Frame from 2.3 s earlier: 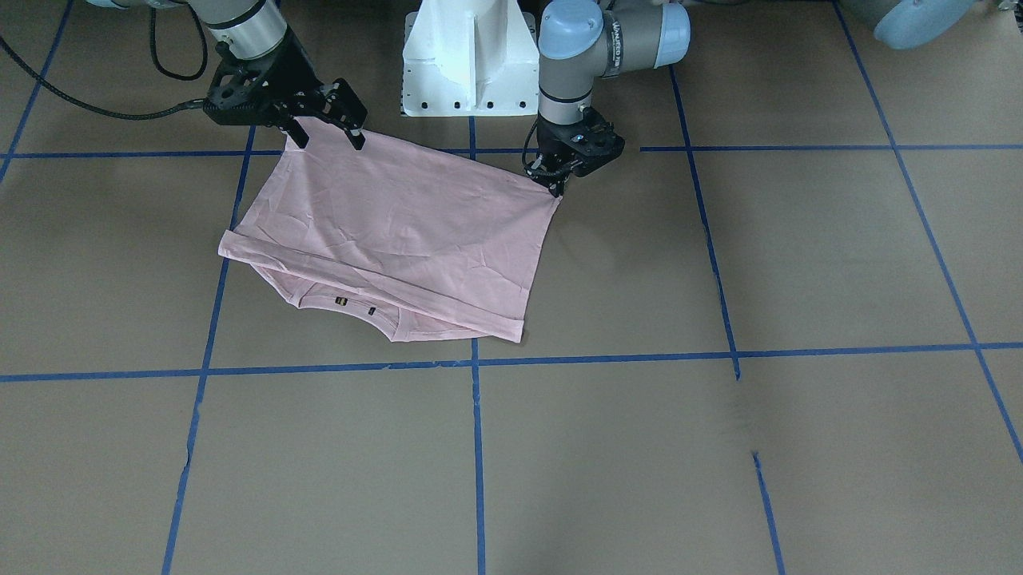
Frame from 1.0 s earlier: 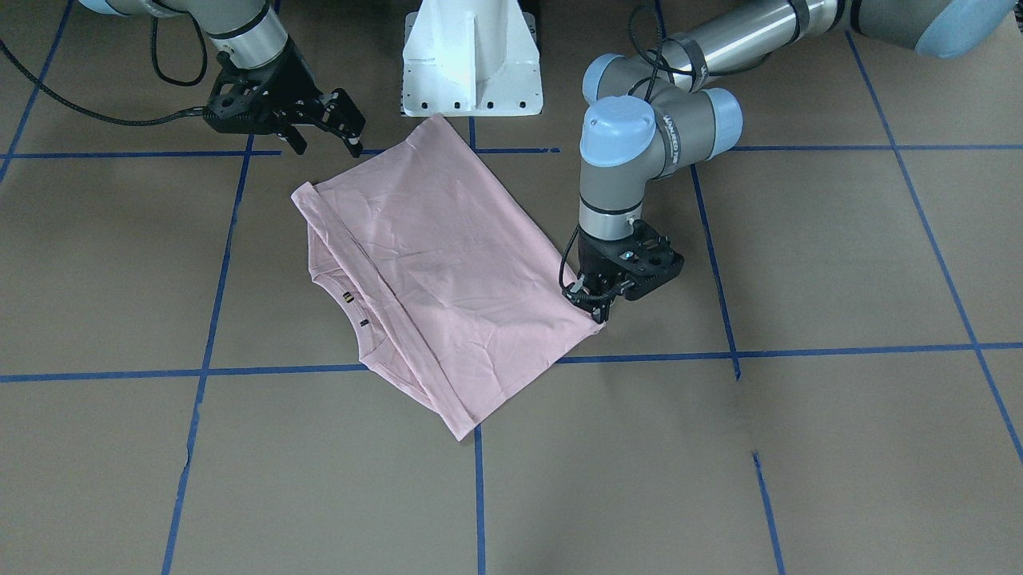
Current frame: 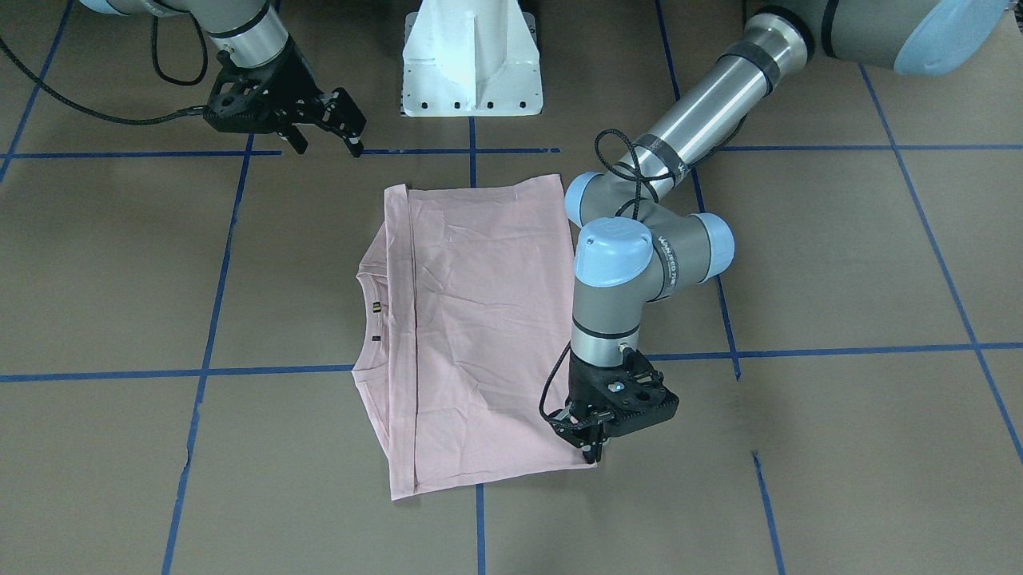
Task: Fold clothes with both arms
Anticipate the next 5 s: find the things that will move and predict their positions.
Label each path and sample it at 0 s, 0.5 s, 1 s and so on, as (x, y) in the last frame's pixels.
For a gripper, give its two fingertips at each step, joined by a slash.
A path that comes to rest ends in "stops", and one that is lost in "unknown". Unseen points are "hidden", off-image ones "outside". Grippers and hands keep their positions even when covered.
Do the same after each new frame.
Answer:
robot's left gripper: (591, 459)/(590, 459) (604, 462)/(571, 471) (595, 370)/(541, 387) (582, 219)/(540, 240) (572, 173)/(537, 198) (572, 171)/(539, 195) (571, 172)/(540, 196) (562, 182)/(548, 193) (553, 186)/(552, 187) stops
robot's right gripper: (359, 154)/(307, 151) (357, 158)/(305, 156) (356, 161)/(304, 159) (355, 162)/(303, 160) (354, 165)/(302, 162) (356, 165)/(304, 163) (356, 166)/(304, 163) (356, 166)/(304, 163) (356, 166)/(304, 164) (370, 180)/(323, 168) (407, 216)/(363, 195)

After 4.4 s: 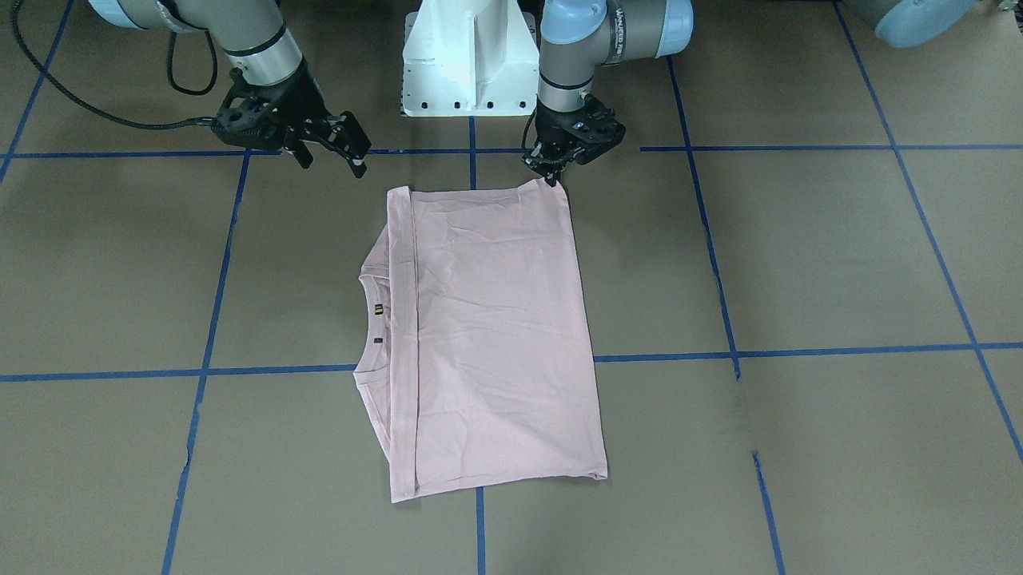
pink T-shirt: (480, 337) (480, 337) (480, 337) (480, 337) (477, 334) (475, 330) (474, 322) (476, 299) (478, 275) (480, 271) (482, 291)
robot's left gripper: (552, 185)/(551, 185) (551, 184)/(550, 184) (550, 183)/(549, 183) (549, 182)/(549, 182) (550, 183)/(549, 183) (551, 184)/(550, 184) (550, 183)/(550, 183) (546, 157)/(545, 158) (554, 114)/(553, 115) (554, 120)/(553, 120) (557, 186)/(556, 187)
robot's right gripper: (363, 176)/(314, 167) (402, 211)/(359, 190) (415, 229)/(373, 207) (413, 230)/(373, 209) (410, 228)/(383, 214) (403, 223)/(395, 219) (404, 216)/(402, 215) (408, 202)/(406, 201) (406, 164)/(403, 163) (411, 166)/(408, 166) (414, 213)/(412, 212)

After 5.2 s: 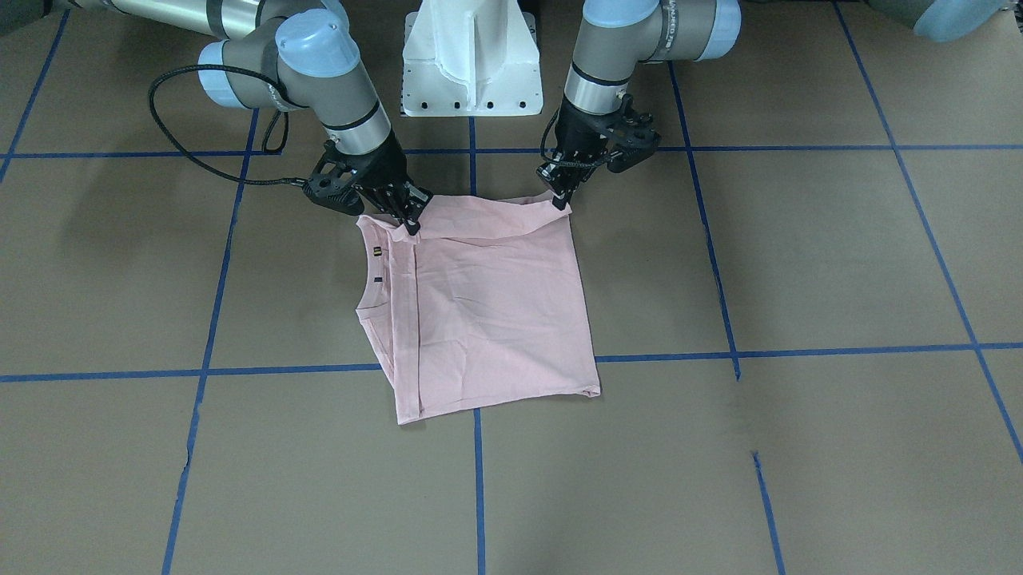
pink T-shirt: (483, 300) (478, 329) (474, 358) (472, 372) stops
robot's left gripper: (559, 207)/(558, 208) (566, 248)/(565, 249) (624, 381)/(608, 392) (662, 398)/(623, 424) (736, 399)/(690, 418) (943, 357)/(881, 361) outside outside outside outside outside
robot's right gripper: (416, 232)/(413, 231) (427, 295)/(425, 294) (414, 432)/(404, 425) (360, 500)/(322, 464) (172, 555)/(116, 517) outside outside outside outside outside outside

